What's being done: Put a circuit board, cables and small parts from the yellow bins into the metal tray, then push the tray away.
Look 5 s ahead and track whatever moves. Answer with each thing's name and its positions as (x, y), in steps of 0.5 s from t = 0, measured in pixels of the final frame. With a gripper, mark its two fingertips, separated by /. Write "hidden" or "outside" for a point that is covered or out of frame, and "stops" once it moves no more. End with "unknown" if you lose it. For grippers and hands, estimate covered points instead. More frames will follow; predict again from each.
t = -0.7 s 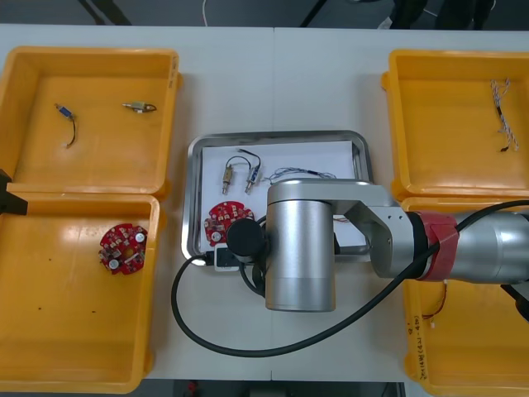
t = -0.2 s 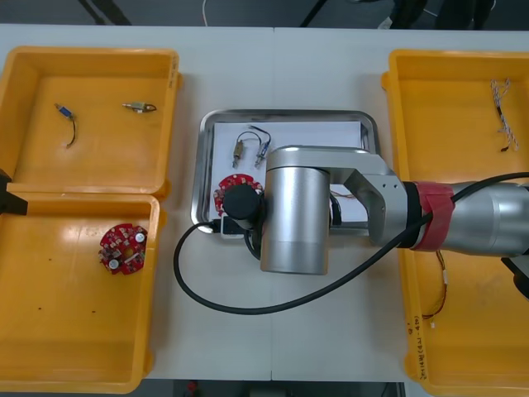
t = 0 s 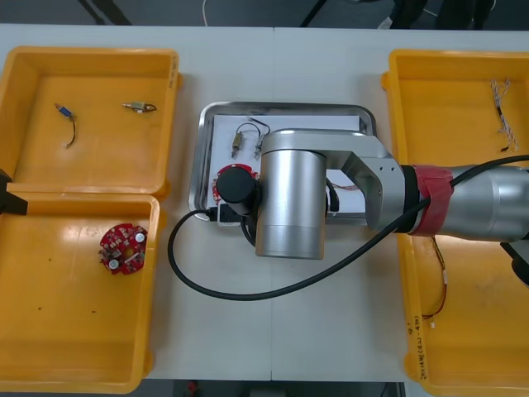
metal tray: (284, 162) (283, 150) (281, 132) (280, 116) (279, 101) (280, 91) (283, 86) stops
round red circuit board: (236, 186) (235, 174) (235, 155) (234, 139) (234, 125) (234, 114) (237, 109) stops
small yellow wired part: (240, 139) (238, 129) (239, 111) (237, 96) (236, 83) (237, 73) (239, 69) stops
small blue wired part: (261, 139) (260, 128) (260, 110) (259, 95) (258, 82) (258, 72) (261, 68) stops
black and white twisted cable: (307, 146) (304, 135) (304, 118) (302, 102) (301, 88) (301, 77) (303, 72) stops
red and black cable: (309, 190) (307, 179) (306, 159) (305, 142) (304, 127) (305, 116) (307, 112) stops
robot's right gripper: (283, 225)/(283, 218) (280, 212)/(280, 205) (282, 189)/(282, 182) (276, 170)/(277, 163) (277, 153)/(278, 146) (276, 138)/(276, 132) (279, 135)/(279, 129) (281, 138)/(282, 124) (279, 145)/(280, 120) (288, 154)/(289, 128) (304, 165)/(313, 137)

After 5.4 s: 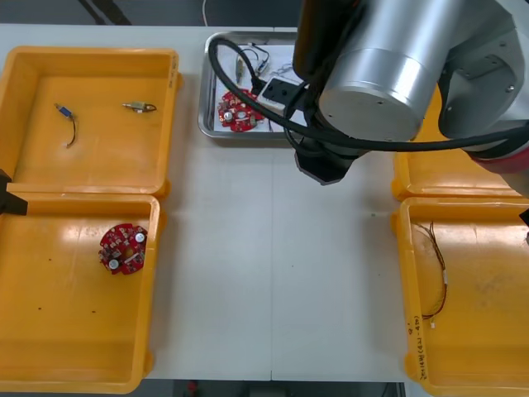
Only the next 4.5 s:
robot's right gripper: (315, 168)/(331, 141) (345, 179)/(370, 160) (410, 169)/(440, 161) (478, 169)/(511, 170) (520, 206)/outside (526, 232)/outside outside outside (526, 234)/outside (525, 231)/outside

